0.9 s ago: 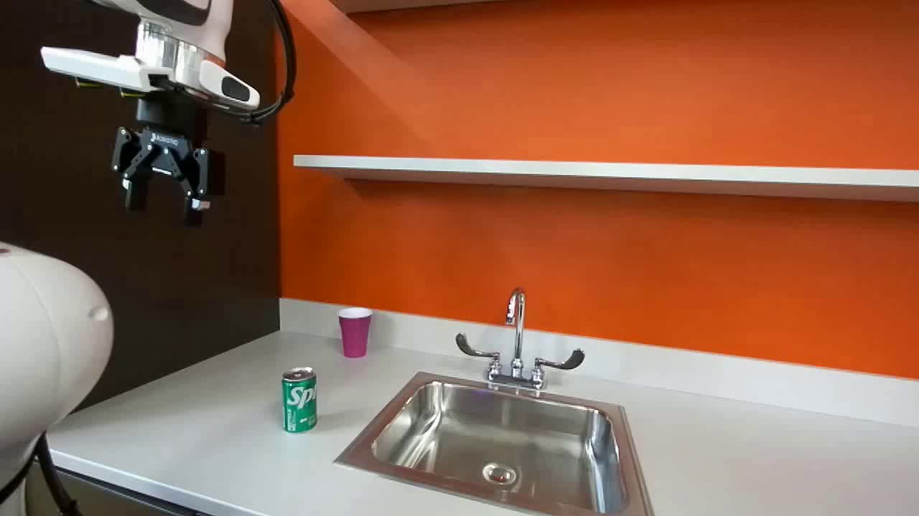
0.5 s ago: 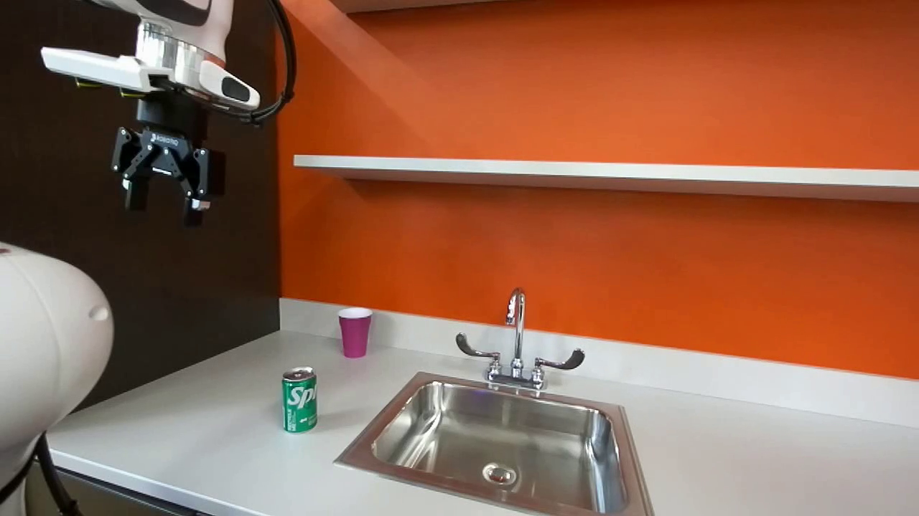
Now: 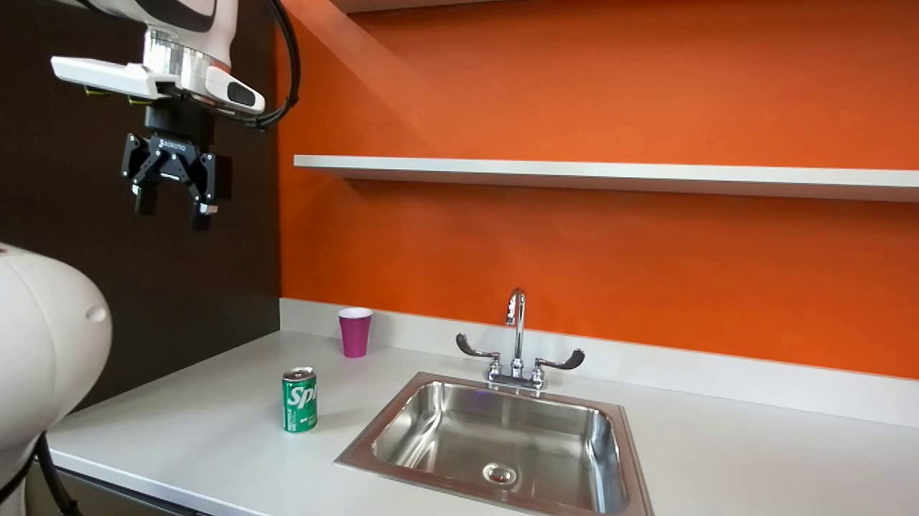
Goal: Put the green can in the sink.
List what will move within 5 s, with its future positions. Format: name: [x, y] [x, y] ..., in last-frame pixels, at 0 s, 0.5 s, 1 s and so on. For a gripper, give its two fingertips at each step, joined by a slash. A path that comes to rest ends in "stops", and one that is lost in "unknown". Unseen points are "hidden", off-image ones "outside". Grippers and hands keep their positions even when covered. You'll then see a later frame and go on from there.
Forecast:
green Sprite can: [300, 400] [300, 400] [300, 400] [300, 400] [300, 400] [300, 400] [301, 400] [301, 401] [302, 401] [304, 393] [314, 354]
gripper: [203, 230]/[149, 216] [243, 255]/[194, 246] [261, 288]/[213, 281] [279, 327]/[235, 318] [291, 361]/[251, 351] [303, 380]/[264, 368] [313, 387]/[278, 374] [317, 392]/[283, 378] [314, 395]/[291, 385] [316, 387]/[294, 378] [325, 349]/[303, 341]

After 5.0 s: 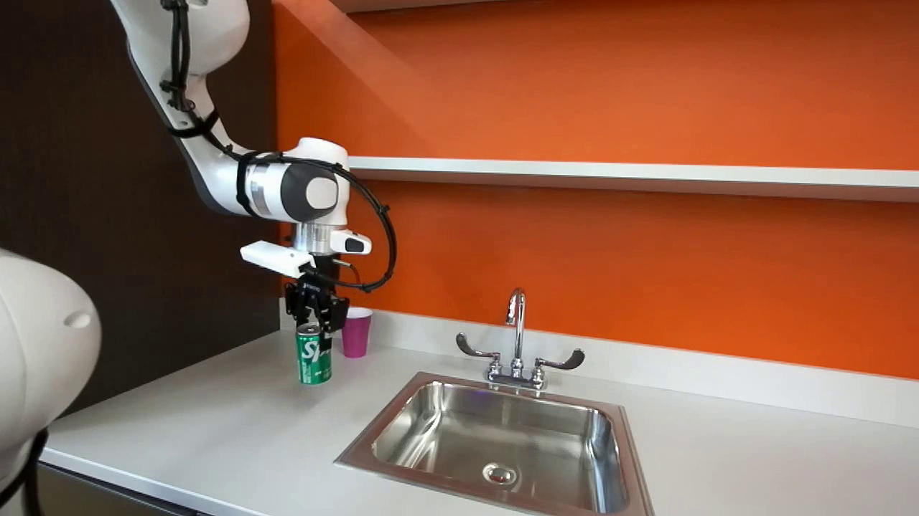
green Sprite can: [314, 354] [343, 334] [376, 335] [379, 335] [400, 356] [423, 379] [443, 401] [451, 424] [447, 444] stops
gripper: [325, 349]/[303, 341] [353, 329]/[332, 318] [387, 335]/[368, 320] [390, 336]/[372, 320] [398, 347]/[380, 331] [434, 380]/[417, 361] [453, 402]/[435, 386] [463, 423]/[445, 407] [456, 449]/[438, 433] [457, 449]/[439, 433] [464, 440]/[438, 418]

